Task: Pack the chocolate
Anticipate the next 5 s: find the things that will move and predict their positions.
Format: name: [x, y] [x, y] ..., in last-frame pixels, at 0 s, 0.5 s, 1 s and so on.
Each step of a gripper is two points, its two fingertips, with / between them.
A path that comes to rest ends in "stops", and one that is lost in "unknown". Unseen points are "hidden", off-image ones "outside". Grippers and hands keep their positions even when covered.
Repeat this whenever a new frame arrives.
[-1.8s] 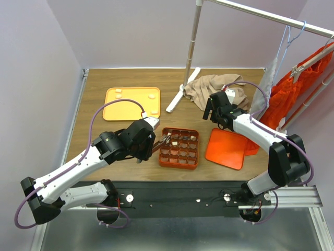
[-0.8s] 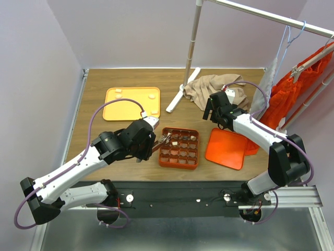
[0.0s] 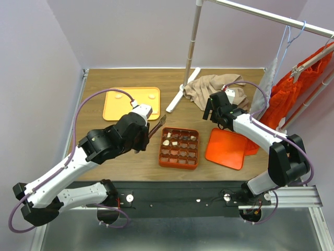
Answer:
metal tongs: [151, 133] [140, 113] [124, 107] [122, 107] [121, 106] [121, 105] [121, 104] [120, 100] [117, 100] [121, 107] [140, 114]
oval white chocolate: [118, 96] [118, 96] hidden hidden hidden hidden hidden hidden hidden hidden [148, 99]
robot's left gripper: [145, 139]/[148, 140] [137, 119]/[141, 119] [123, 115]/[127, 114] [119, 116]/[124, 115] [118, 113]/[124, 112] [117, 112]/[124, 110] [118, 108]/[124, 107] [117, 107]/[122, 106] [111, 104]/[117, 103] [116, 113]/[122, 113] [134, 119]/[139, 120]

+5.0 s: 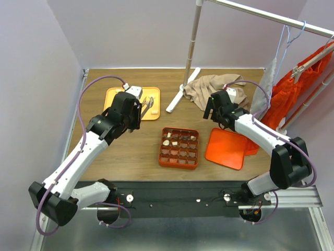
metal tongs: [141, 114] [155, 125] [170, 143] [174, 150] [172, 151] [172, 151] [170, 145] [164, 134] [139, 119] [128, 110] [120, 105]
oval white chocolate: [148, 99] [167, 111] [182, 132] [186, 141] [183, 142] [183, 144] stops
robot's left gripper: [134, 119]/[140, 120] [144, 127]/[149, 129] [163, 148]/[168, 151] [163, 153]/[168, 156] [162, 154]/[167, 157] [161, 154]/[168, 158] [163, 153]/[168, 156] [157, 140]/[162, 142] [132, 125]/[136, 125] [128, 119]/[132, 119] [125, 113]/[129, 112]
robot's right gripper: [208, 115]/[224, 119] [208, 106]/[225, 111] stops

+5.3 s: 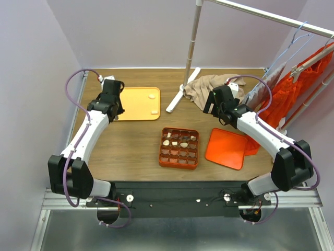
metal tongs: [113, 103] [103, 105] [100, 112] [99, 120] [101, 124] [104, 131] stops
orange box lid: [226, 149] [226, 149] [226, 149] [226, 149] [226, 149] [226, 149] [226, 149] [226, 149] [226, 149] [223, 140] [217, 128]
robot's left gripper: [114, 110]/[117, 110] [100, 106]/[103, 105] [100, 126]/[103, 125] [99, 130]/[108, 125] [98, 133]/[109, 126] [97, 130]/[109, 123] [127, 108]/[142, 106] [134, 107]/[148, 105] [134, 107]/[149, 105] [130, 106]/[145, 104] [125, 101]/[138, 98]
robot's right gripper: [208, 108]/[224, 113] [208, 108]/[224, 113] [208, 108]/[225, 113] [208, 109]/[225, 113] [208, 109]/[225, 113] [209, 109]/[225, 114] [214, 116]/[231, 122] [207, 136]/[214, 139] [207, 140]/[212, 142] [211, 139]/[211, 139] [208, 117]/[208, 117]

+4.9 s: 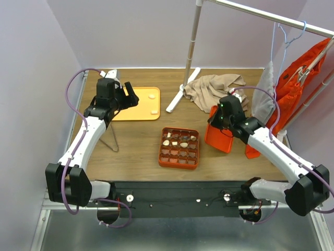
orange box lid: [220, 130] [197, 113] [174, 112] [162, 122] [162, 132] [164, 133] [166, 135] [168, 136] [171, 138] [177, 140] [178, 139]
robot's left gripper: [124, 101]/[138, 98] [127, 103]/[140, 100] [121, 108]/[134, 104] [110, 108]/[123, 101] [110, 108]/[123, 101] [110, 108]/[123, 101] [111, 108]/[123, 102] [112, 109]/[124, 103] [113, 110]/[126, 104] [115, 111]/[127, 105] [120, 110]/[133, 105]
robot's right gripper: [209, 120]/[209, 120] [189, 107]/[189, 107] [171, 109]/[171, 109] [160, 115]/[160, 115] [162, 121]/[162, 121] [163, 121]/[163, 121] [168, 124]/[168, 124] [173, 126]/[173, 126] [177, 129]/[177, 129] [186, 134]/[183, 146] [182, 132]/[184, 141]

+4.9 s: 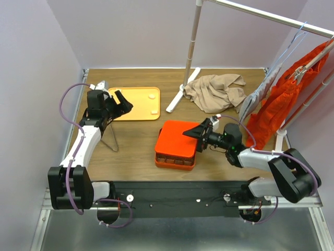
orange chocolate box with compartments: [176, 149] [176, 149] [178, 149] [183, 149] [183, 149] [183, 149] [183, 149] [183, 149] [182, 148] [180, 146] [181, 144]
robot's left gripper: [119, 110]/[132, 105] [130, 108]/[143, 104] [142, 110]/[155, 108] [143, 110]/[156, 108] [154, 115]/[167, 114] [164, 116]/[177, 119] [164, 118]/[176, 122] [169, 117]/[181, 120] [170, 121]/[182, 124] [167, 122]/[179, 126] [164, 124]/[177, 128]
robot's right gripper: [183, 133]/[185, 143] [182, 145]/[190, 152] [183, 146]/[194, 150] [189, 147]/[201, 150] [191, 140]/[204, 142] [197, 141]/[211, 143] [198, 149]/[212, 149] [197, 161]/[210, 161] [193, 166]/[207, 166] [191, 162]/[203, 163] [190, 158]/[204, 160]

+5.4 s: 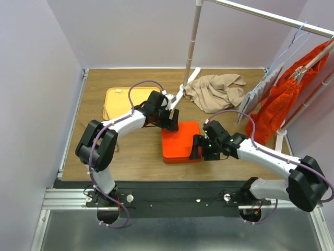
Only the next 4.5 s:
robot's left gripper: [166, 125]/[178, 129] [166, 126]/[178, 130] [167, 128]/[179, 132] [170, 121]/[183, 125] [166, 113]/[180, 117] [167, 128]/[171, 130] [172, 126]/[175, 127] [170, 116]/[172, 117] [154, 126]/[156, 127] [145, 123]/[147, 123]
robot's right gripper: [190, 157]/[204, 158] [190, 154]/[204, 156] [191, 149]/[205, 151] [194, 139]/[211, 142] [200, 135]/[201, 135] [194, 130]/[194, 130] [197, 127]/[197, 127] [194, 124]/[194, 124] [178, 130]/[178, 130] [174, 126]/[174, 126]

